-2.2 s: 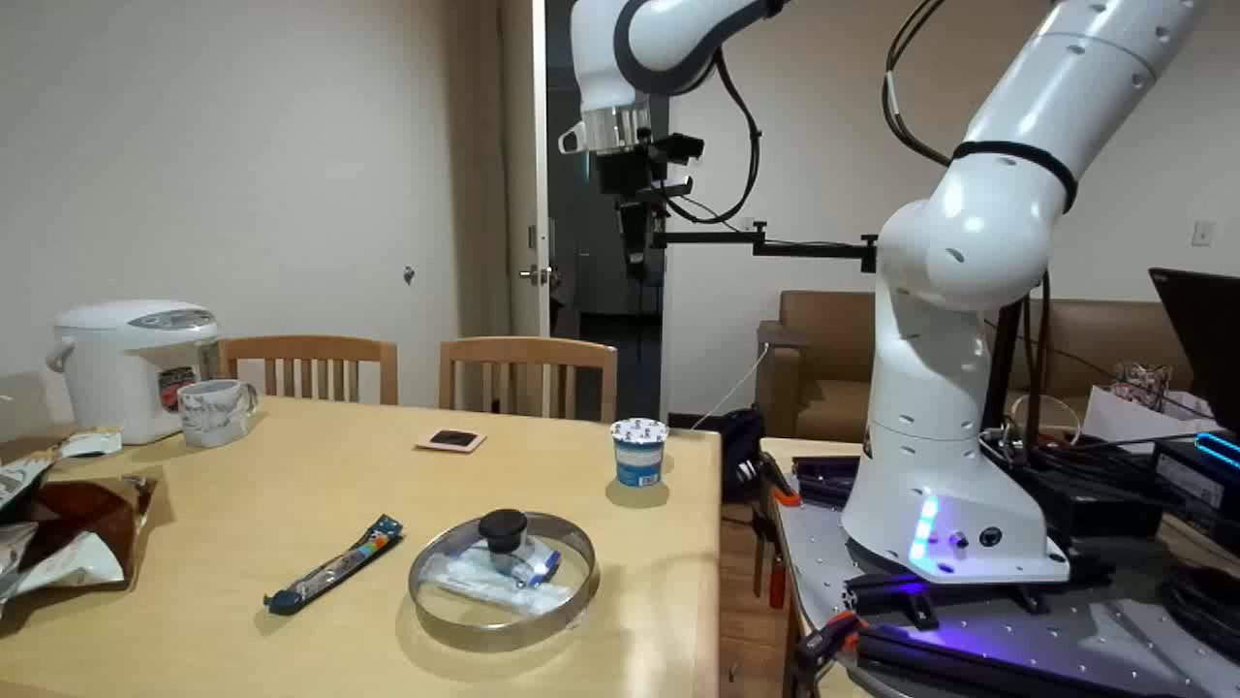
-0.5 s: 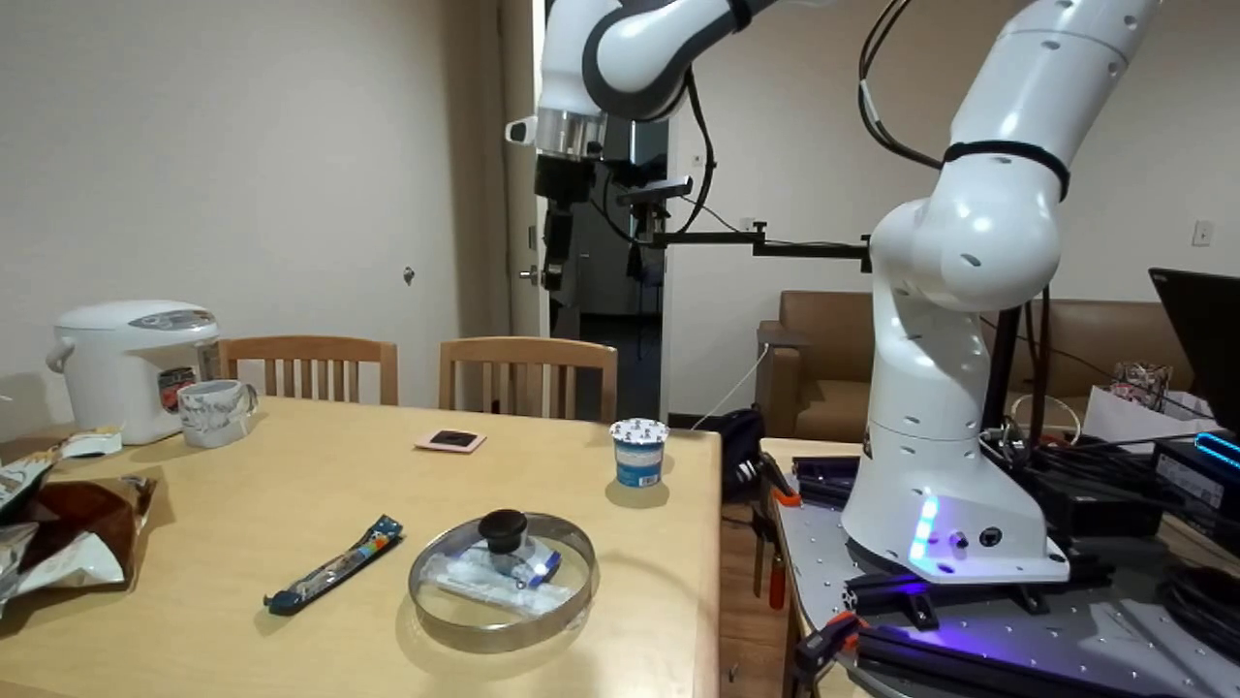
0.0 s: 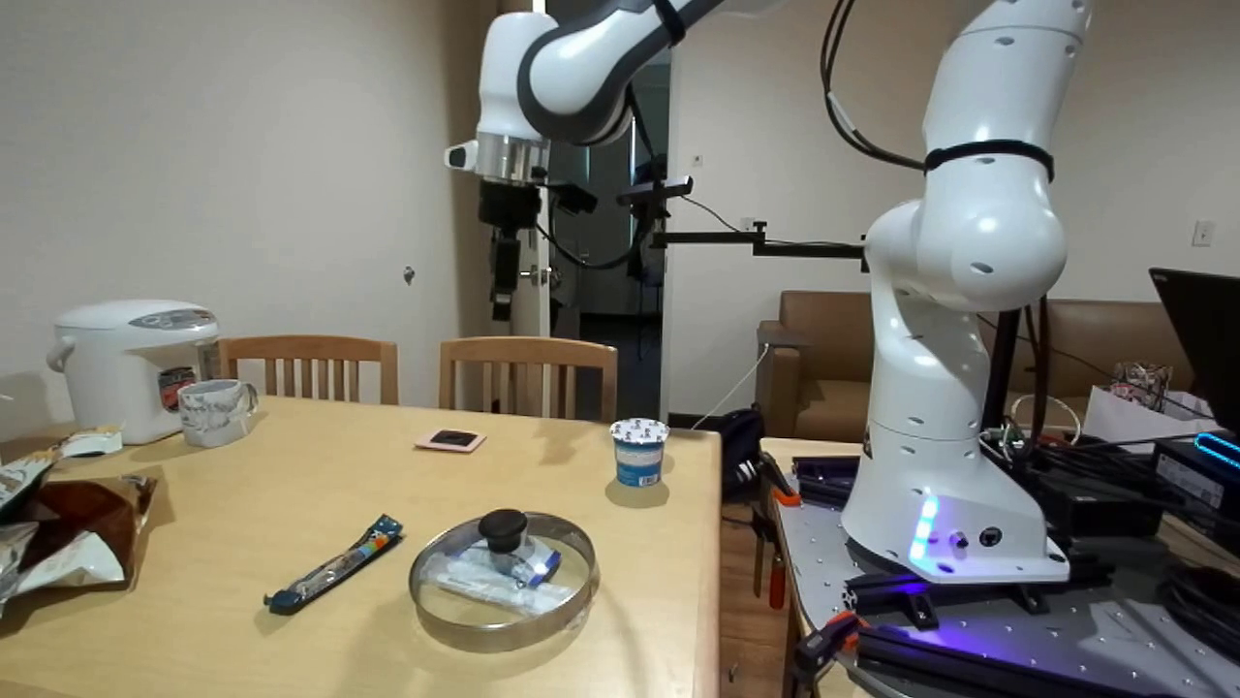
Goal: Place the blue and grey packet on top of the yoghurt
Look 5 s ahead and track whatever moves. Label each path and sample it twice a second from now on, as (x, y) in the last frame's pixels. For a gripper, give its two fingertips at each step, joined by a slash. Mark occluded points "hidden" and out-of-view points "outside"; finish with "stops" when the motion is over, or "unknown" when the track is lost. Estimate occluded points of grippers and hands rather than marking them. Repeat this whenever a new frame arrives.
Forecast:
gripper: (498, 303)/(500, 321) (461, 322)/(472, 339) (451, 323)/(464, 339) (428, 353)/(440, 374) (377, 395)/(395, 418) (346, 445)/(375, 466) (329, 499)/(367, 518) (316, 516)/(358, 532) (311, 530)/(353, 550) (304, 538)/(346, 558) (330, 543)/(371, 558)

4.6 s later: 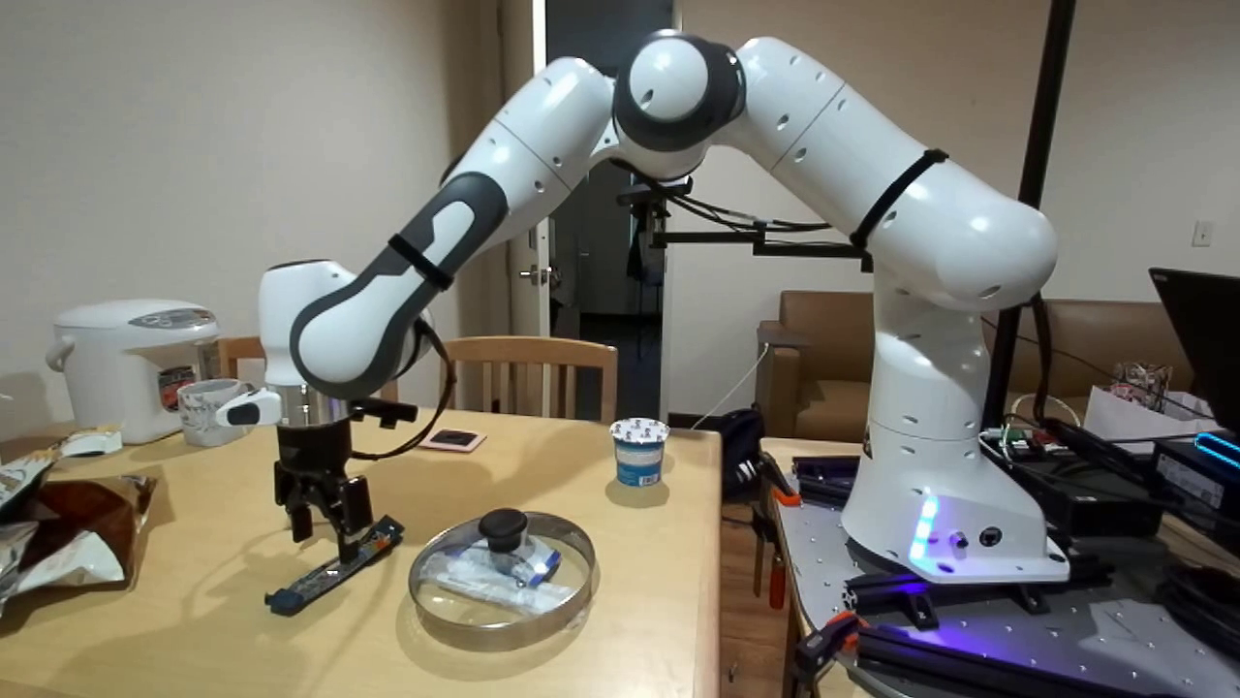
blue and grey packet: (335, 566) (337, 566) (338, 566) (340, 565) (353, 545) (372, 488) (403, 445) (435, 405) (480, 401) (520, 401) (512, 415)
gripper: (307, 538)/(349, 558) (335, 545)/(376, 559) (342, 556)/(374, 566) (353, 561)/(364, 565) (369, 547)/(369, 547) (385, 489)/(385, 489) (408, 438)/(409, 438) (447, 412)/(447, 413) (492, 405)/(492, 405) (531, 408)/(531, 408) (533, 426)/(533, 426)

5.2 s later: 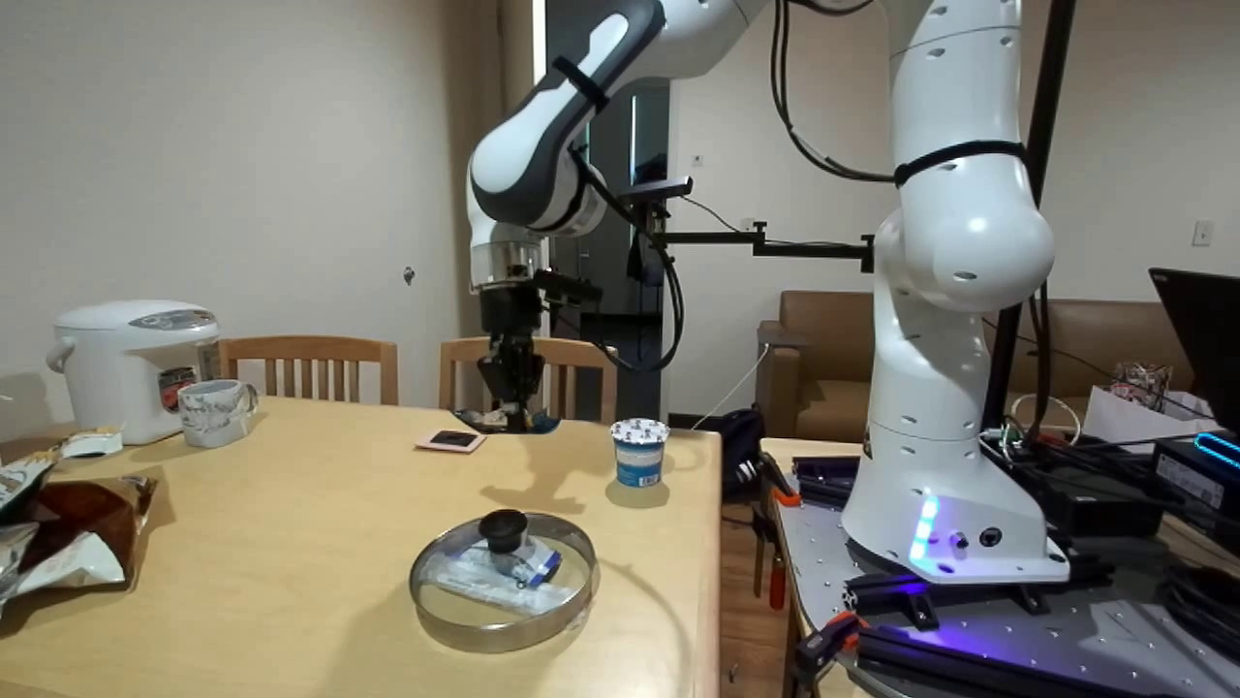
blue and grey packet: (508, 421) (463, 416) (460, 412) (496, 415) (531, 412) (549, 404) (581, 411) (618, 418) (624, 407) (624, 410) (629, 417)
gripper: (520, 431)/(518, 432) (485, 424)/(466, 430) (479, 421)/(473, 424) (516, 423)/(516, 423) (550, 417)/(550, 417) (565, 408)/(565, 409) (595, 420)/(594, 421) (628, 425)/(628, 425) (633, 415)/(633, 416) (633, 417)/(633, 417) (639, 430)/(638, 430)

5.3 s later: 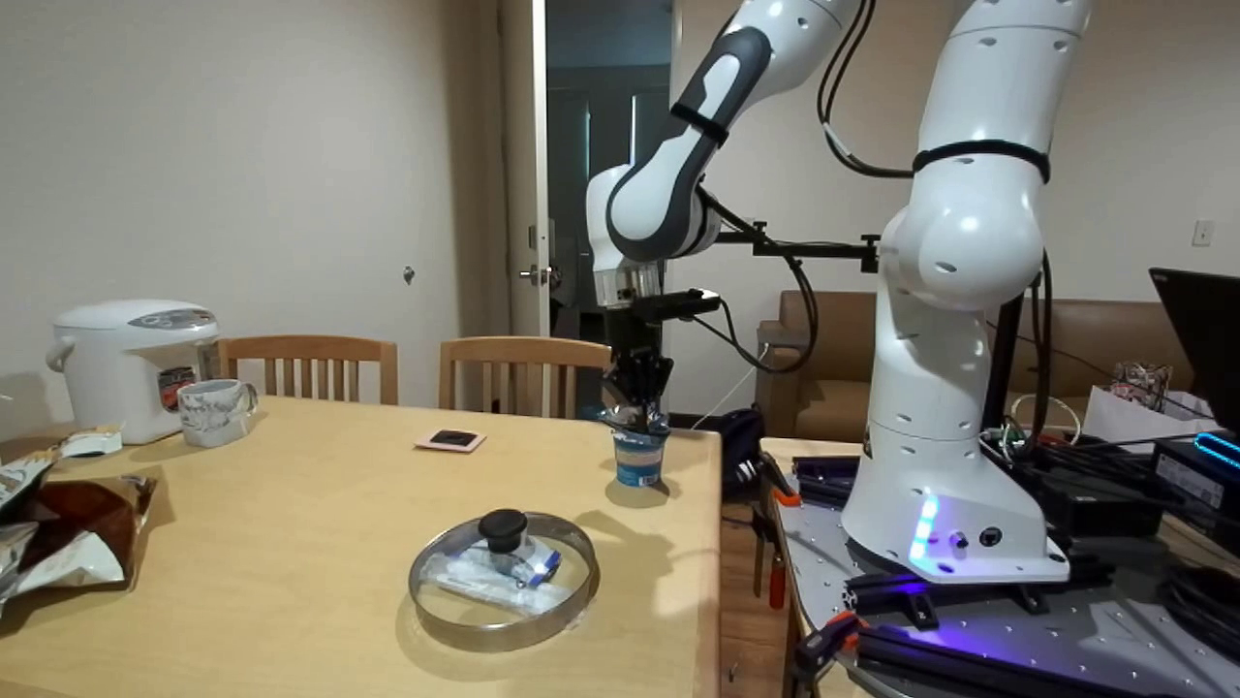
blue and grey packet: (632, 421) (627, 415) (622, 410) (618, 406) (616, 401) (614, 396) (632, 399) (642, 405) (637, 419) (637, 426) (637, 429)
gripper: (646, 429)/(645, 429) (649, 423)/(644, 424) (657, 414)/(631, 425) (652, 398)/(609, 414) (652, 397)/(609, 414) (647, 399)/(615, 411) (658, 401)/(650, 403) (660, 412)/(659, 412) (638, 421)/(637, 422) (648, 430)/(646, 431) (660, 427)/(632, 431)

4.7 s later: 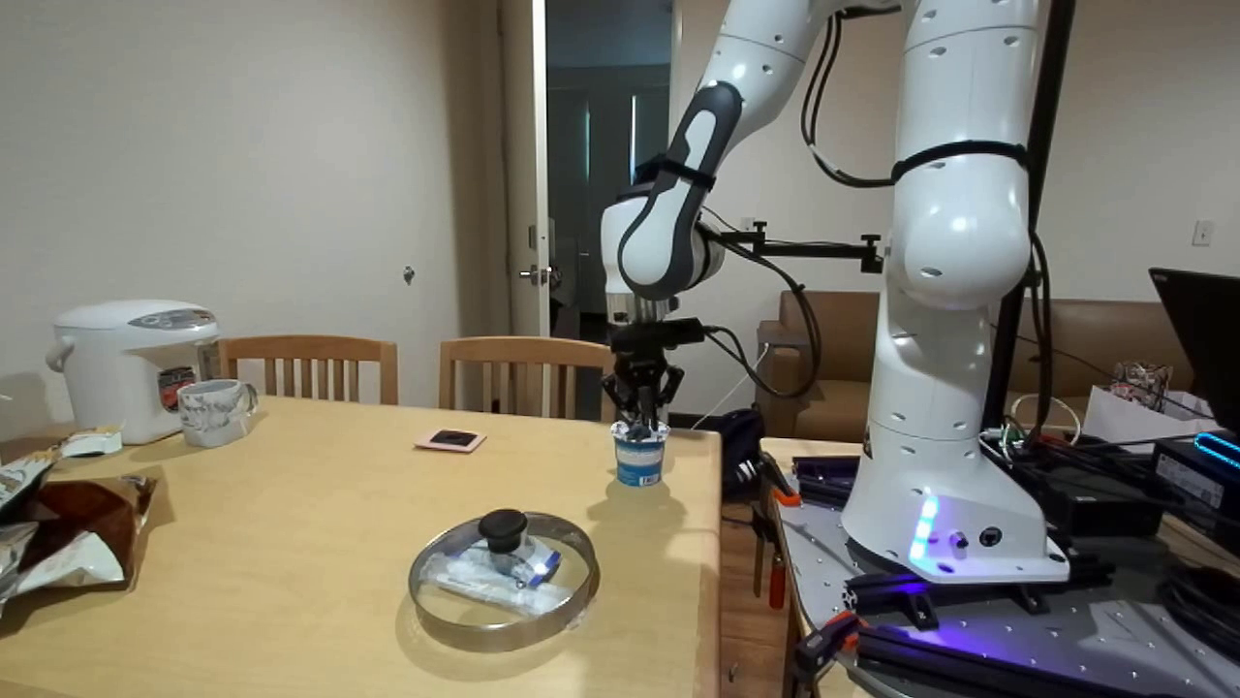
gripper: (653, 429)/(640, 431) (665, 424)/(626, 431) (675, 423)/(624, 432) (683, 431)/(630, 435) (676, 431)/(623, 428) (680, 427)/(627, 429) (669, 393)/(619, 402) (646, 353)/(597, 365) (619, 323)/(578, 343) (571, 310)/(535, 333) (575, 313)/(536, 341)

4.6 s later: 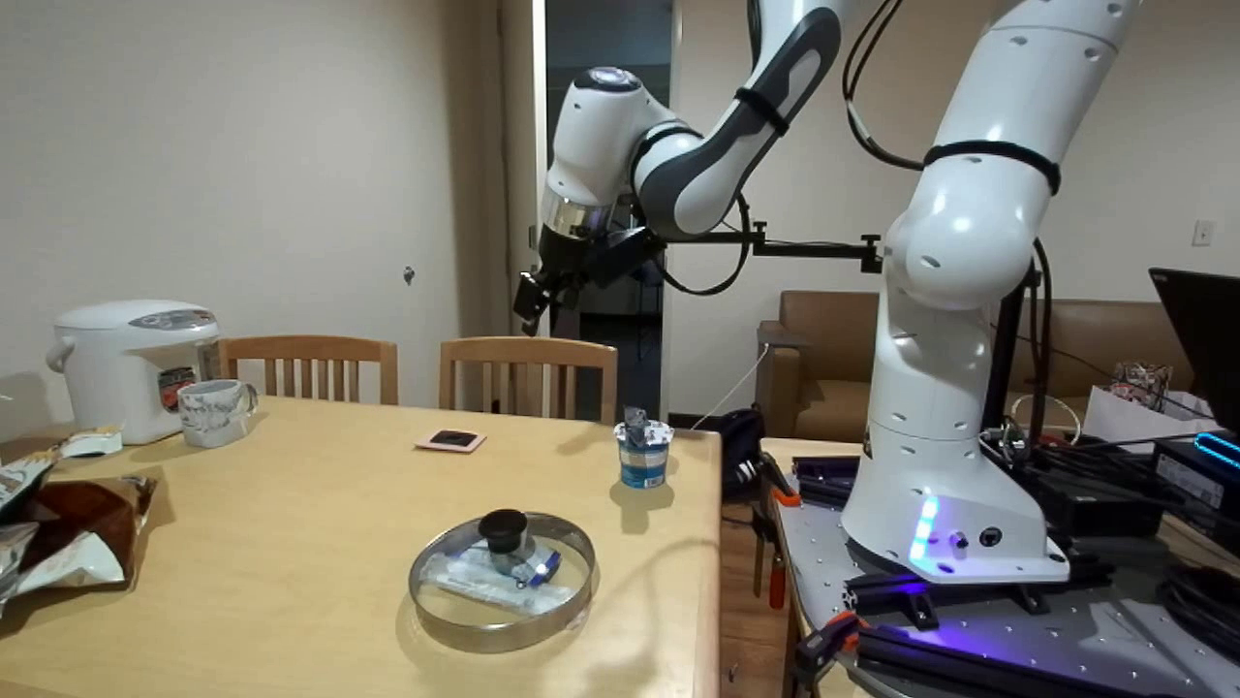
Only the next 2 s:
gripper: (567, 308)/(529, 331) (581, 319)/(544, 350) (579, 346)/(550, 382) (564, 353)/(543, 387) (563, 358)/(542, 391)

